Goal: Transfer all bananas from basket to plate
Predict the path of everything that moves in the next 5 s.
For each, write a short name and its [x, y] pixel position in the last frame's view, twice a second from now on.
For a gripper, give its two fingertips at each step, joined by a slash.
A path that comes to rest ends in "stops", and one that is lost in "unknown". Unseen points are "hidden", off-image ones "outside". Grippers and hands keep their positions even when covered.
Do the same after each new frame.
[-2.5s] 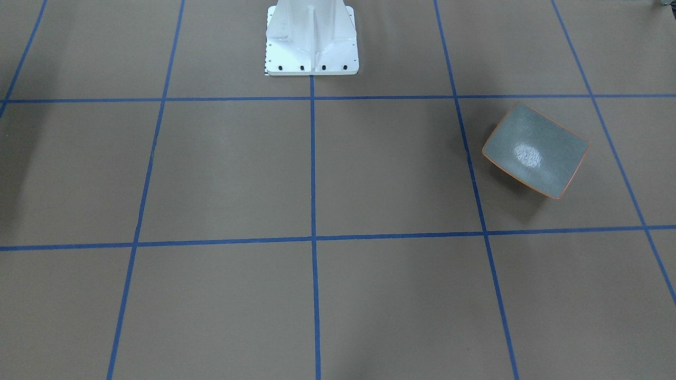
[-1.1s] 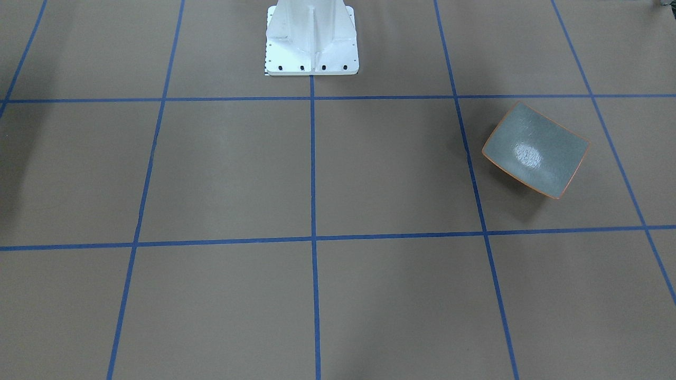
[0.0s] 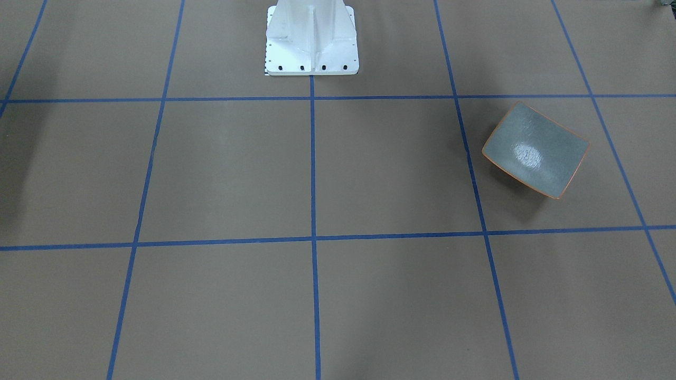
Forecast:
slender yellow banana: hidden hidden hidden [30, 185] [134, 194] [225, 172] [301, 151] [364, 133] [374, 122] [377, 113] [381, 103]
robot's left gripper: outside outside outside outside [655, 144]/[617, 149] [589, 148]/[551, 153] [529, 148]/[488, 154] [499, 137]/[455, 139] [476, 119]/[432, 115] [458, 98]/[418, 90] [440, 84]/[401, 69]
robot's right gripper: outside outside outside outside [111, 233]/[99, 217] [219, 203]/[209, 186] [294, 171]/[285, 153] [341, 158]/[333, 141] [359, 147]/[350, 130] [362, 139]/[350, 125] [364, 137]/[350, 127]

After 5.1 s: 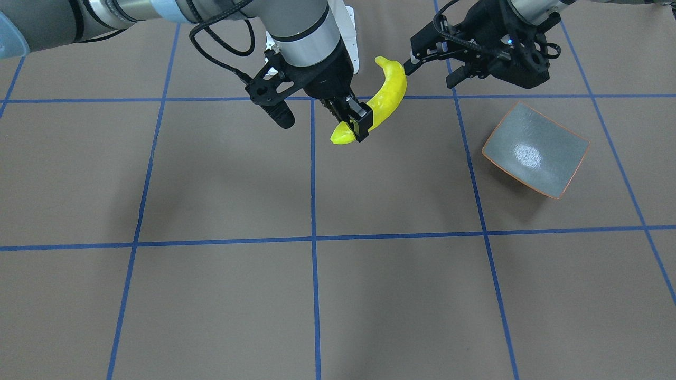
slender yellow banana: [381, 102] [376, 94] [371, 85] [371, 77] [372, 71] [371, 68] [371, 65] [370, 63] [371, 63] [388, 68] [444, 88]
robot's left gripper: [438, 85]/[400, 68] [428, 89]/[391, 68] [419, 80]/[383, 56] [404, 71]/[369, 47] [393, 64]/[362, 42] [386, 61]/[358, 40] [378, 56]/[357, 40] [372, 51]/[358, 40] [372, 49]/[358, 38] [391, 65]/[378, 56] [458, 87]/[447, 83]
robot's right gripper: [365, 136]/[351, 126] [364, 123]/[349, 115] [364, 121]/[348, 114] [368, 113]/[352, 108] [369, 106]/[353, 102] [370, 101]/[354, 98] [372, 97]/[356, 95] [372, 94]/[355, 92] [371, 92]/[335, 90] [305, 117]/[276, 112] [211, 167]/[190, 157]

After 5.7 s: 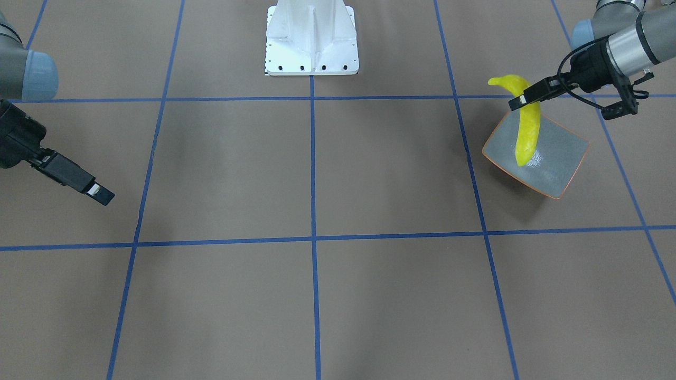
slender yellow banana: [527, 117] [536, 124] [545, 131] [545, 137] [540, 142] [528, 147] stops
robot's left gripper: [518, 105]/[510, 106] [535, 114]/[526, 115] [540, 122]/[532, 122] [542, 127]/[533, 127] [549, 129]/[535, 129] [566, 131]/[548, 131] [594, 137]/[578, 138] [646, 164]/[621, 162] outside/[643, 165] stops
robot's right gripper: [112, 201]/[93, 191] [63, 205]/[43, 195] [50, 202]/[28, 194] [49, 201]/[27, 192] [49, 201]/[28, 192] [49, 200]/[28, 192] [37, 201]/[16, 193] [2, 199]/outside outside outside outside

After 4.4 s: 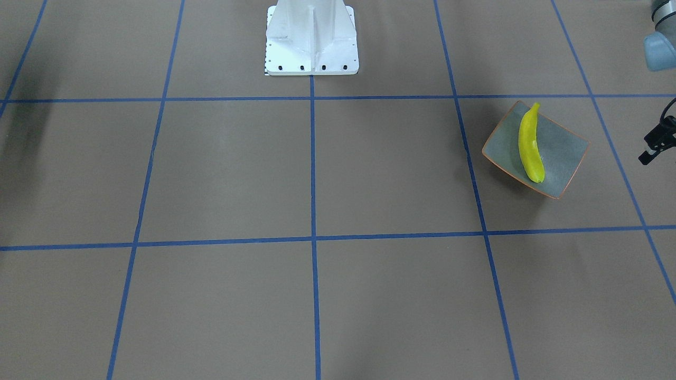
robot's left gripper: outside/[643, 163] outside/[643, 161] outside/[642, 159] outside/[641, 155] [675, 159]/[640, 152] [675, 154]/[639, 147] [673, 147]/[637, 140] [673, 145]/[636, 137] [672, 143]/[636, 136] [672, 142]/[636, 134] [661, 139]/[628, 132]

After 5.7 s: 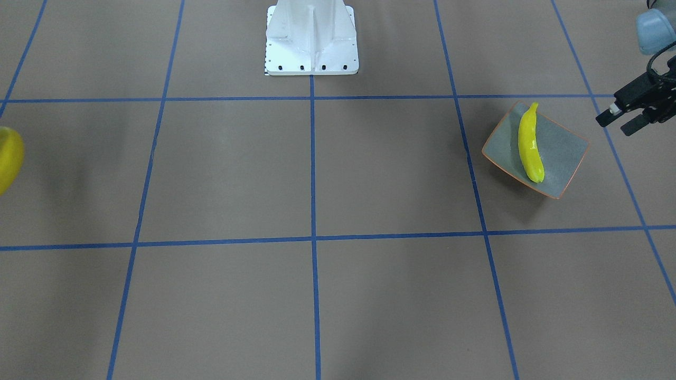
thick yellow banana: [4, 167] [116, 150] [221, 132] [251, 113] [280, 93] [301, 77] [306, 68] [312, 58] [313, 53] stops
robot's left gripper: [603, 133]/[580, 121] [536, 140]/[507, 124] [469, 130]/[437, 110] [419, 101]/[387, 79] [375, 75]/[342, 46] [353, 57]/[321, 21] [348, 51]/[316, 14] [335, 42]/[303, 6] [329, 39]/[300, 5] stops
robot's right gripper: [45, 209]/[34, 197] [164, 189]/[152, 177] [227, 163]/[215, 152] [270, 135]/[257, 125] [292, 121]/[278, 112] [305, 110]/[290, 103] [312, 97]/[297, 91] [319, 89]/[304, 84] [322, 85]/[307, 79] [318, 81]/[303, 76] [317, 78]/[303, 73]

